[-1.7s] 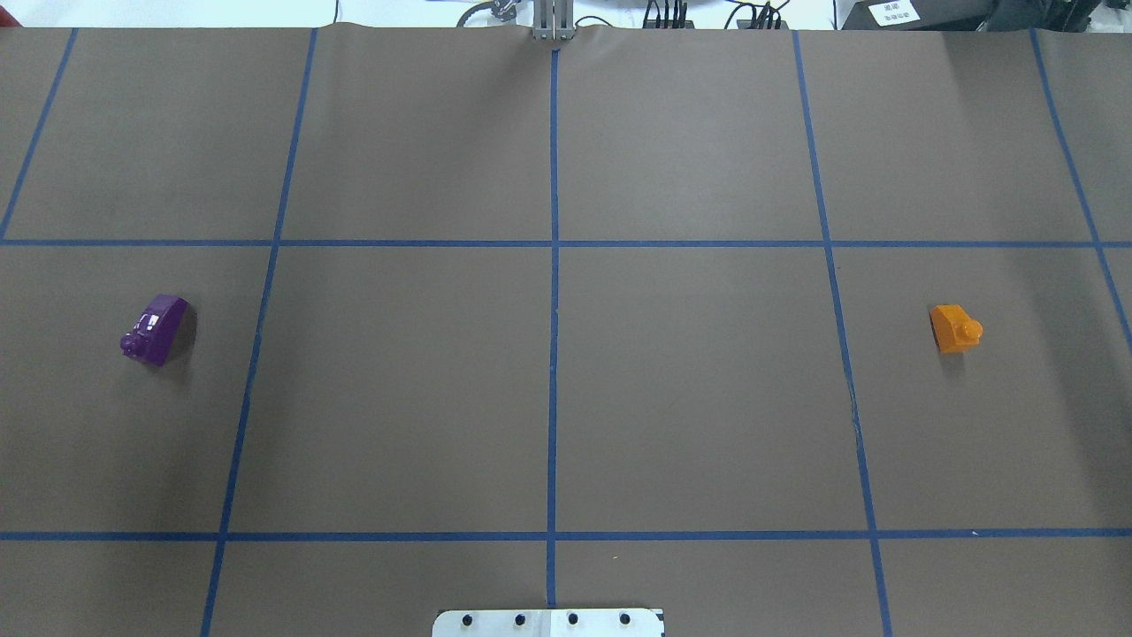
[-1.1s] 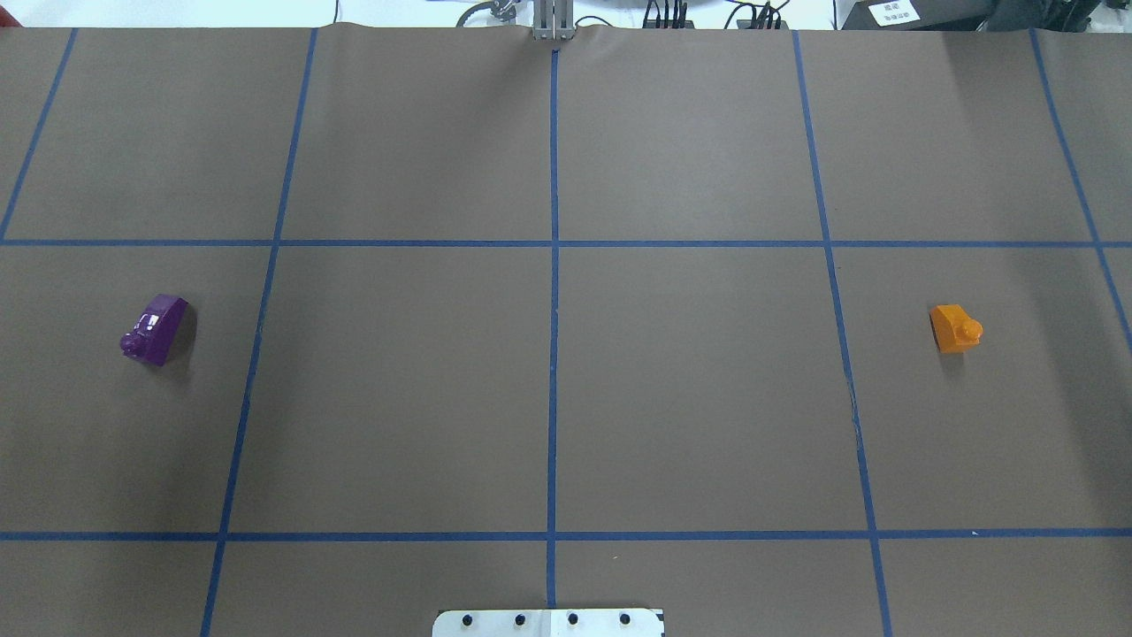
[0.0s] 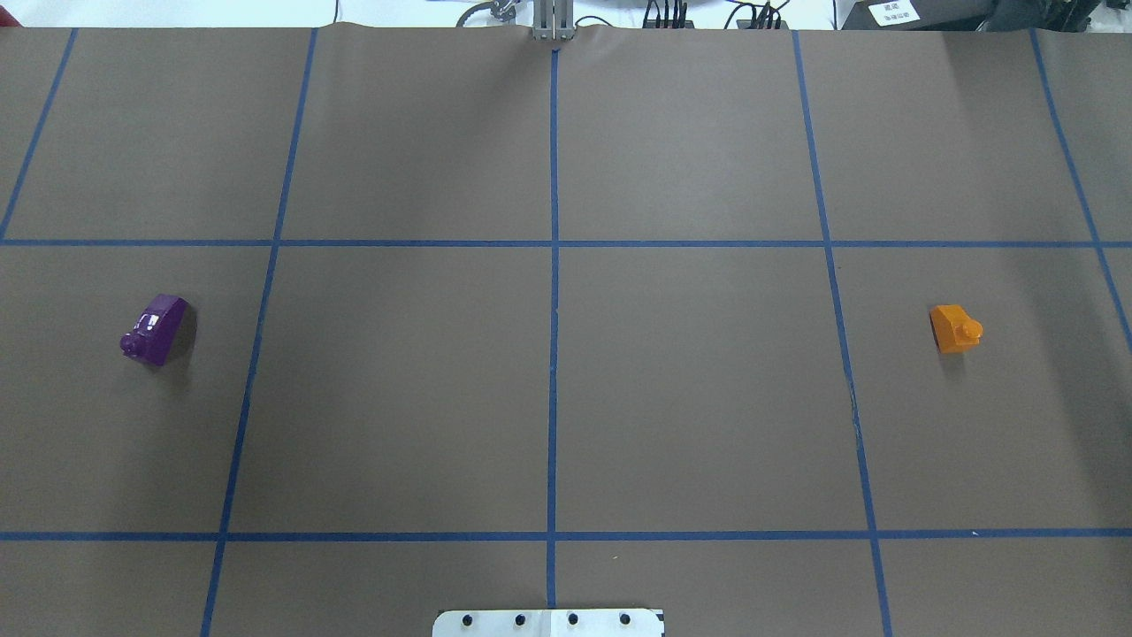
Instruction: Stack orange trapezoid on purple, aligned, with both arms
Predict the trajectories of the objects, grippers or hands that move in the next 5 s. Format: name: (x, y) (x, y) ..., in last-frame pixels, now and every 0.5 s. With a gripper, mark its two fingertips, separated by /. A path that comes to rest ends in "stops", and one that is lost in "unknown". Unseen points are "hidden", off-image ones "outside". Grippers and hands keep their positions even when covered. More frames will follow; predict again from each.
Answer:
purple trapezoid block: (156, 331) (156, 331) (156, 331) (156, 331) (195, 305) (235, 278) (340, 243) (498, 232) (553, 250) (560, 263) (559, 267)
robot's left gripper: outside (47, 299)/(114, 305) (92, 334)/(156, 344) (109, 343)/(169, 354) (133, 347)/(158, 351) (167, 319)/(190, 325) (314, 260)/(336, 270) (469, 249)/(490, 262) (538, 262)/(558, 275) (537, 273)/(556, 285) (532, 268)/(564, 291)

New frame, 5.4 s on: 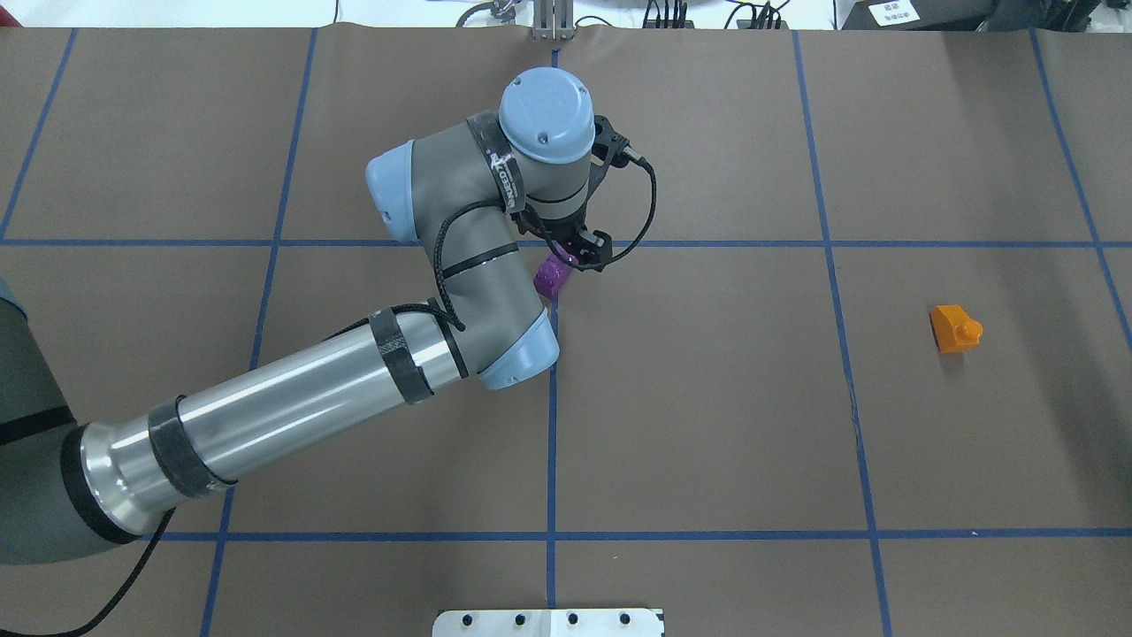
orange trapezoid block: (955, 329) (955, 329) (955, 329) (955, 329) (955, 329) (955, 329) (946, 318) (881, 287) (742, 247) (621, 217) (591, 236)
robot's left gripper: (528, 231)/(581, 266) (500, 177)/(563, 213) (384, 156)/(450, 200) (353, 162)/(419, 205) (353, 164)/(419, 208) (351, 168)/(417, 211) (347, 170)/(412, 213) (289, 150)/(355, 194) (146, 111)/(207, 160) (4, 97)/(63, 149) outside/(40, 164)
robot's right gripper: outside (1087, 234)/outside (978, 292)/(1042, 298) (933, 329)/(995, 332) (930, 336)/(991, 337) (932, 336)/(970, 336) (933, 334)/(955, 335) (876, 275)/(899, 278) (735, 221)/(759, 228) (595, 220)/(617, 232) (545, 262)/(566, 275)

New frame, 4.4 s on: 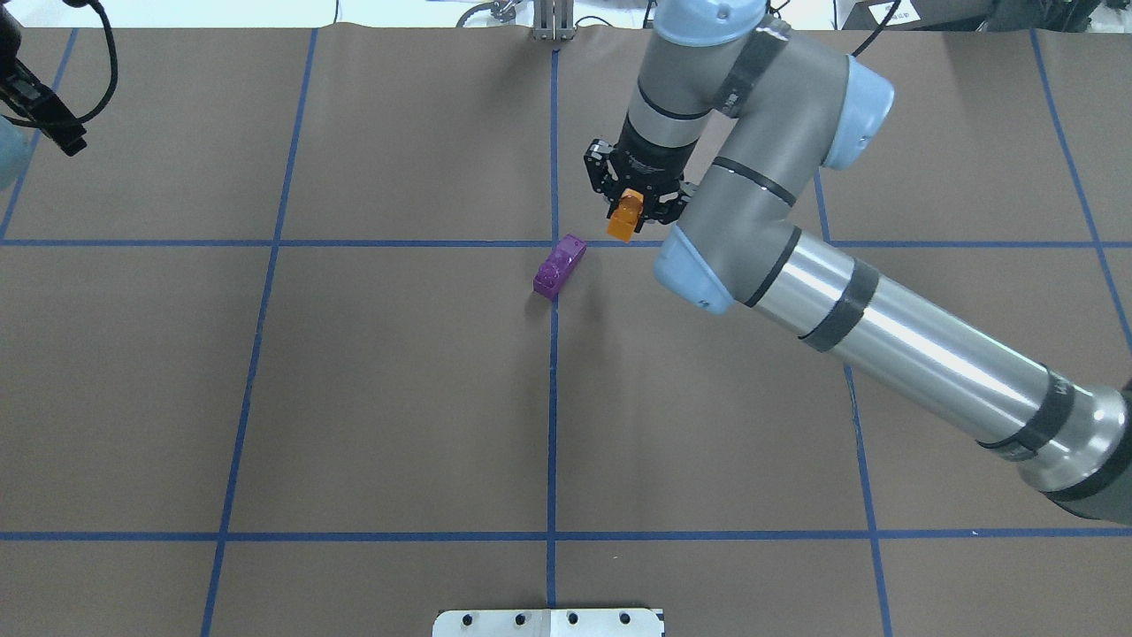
orange trapezoid block: (626, 214) (596, 233) (566, 251) (551, 260) stops
robot's left gripper: (18, 95)/(77, 147) outside/(41, 163) outside/(37, 169) outside/(33, 175) stops
robot's right gripper: (616, 216)/(639, 227) (547, 257)/(568, 270) (547, 263)/(567, 277) (543, 258)/(563, 271) (539, 260)/(559, 273) (539, 261)/(559, 273) (540, 263)/(560, 276) (538, 269)/(558, 281) stops

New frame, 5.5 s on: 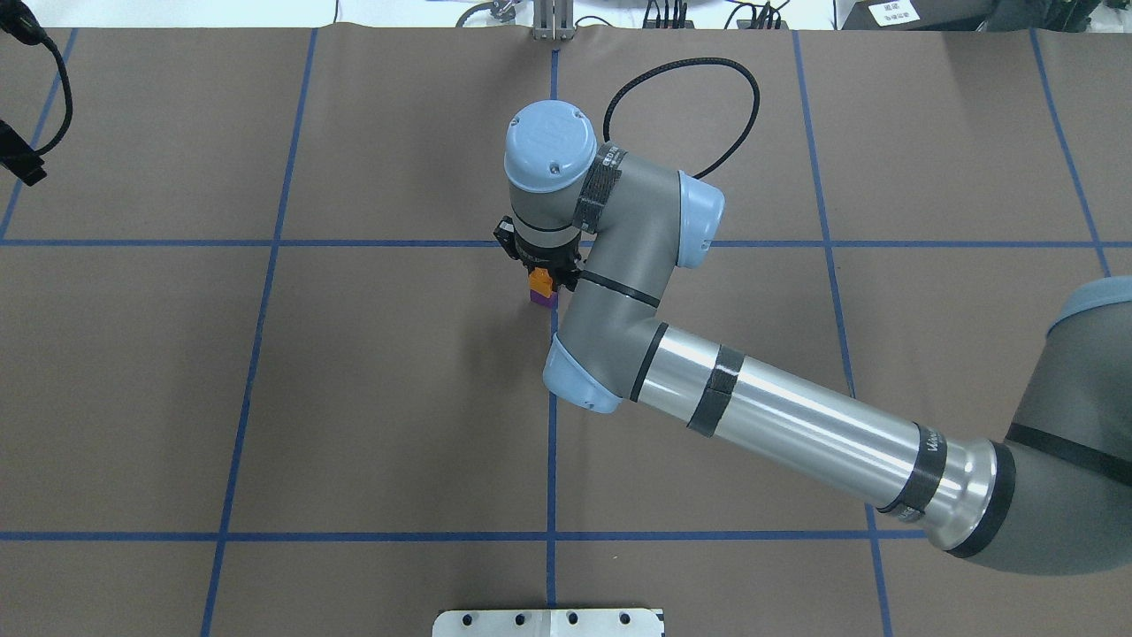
robot's left gripper: outside/(35, 176) outside/(35, 176) outside/(32, 173) outside outside outside outside outside outside stops
robot's right gripper: (536, 275)/(557, 286) (525, 261)/(561, 281) (511, 232)/(569, 265) (653, 191)/(722, 215) (948, 180)/(1018, 180) outside outside outside stops

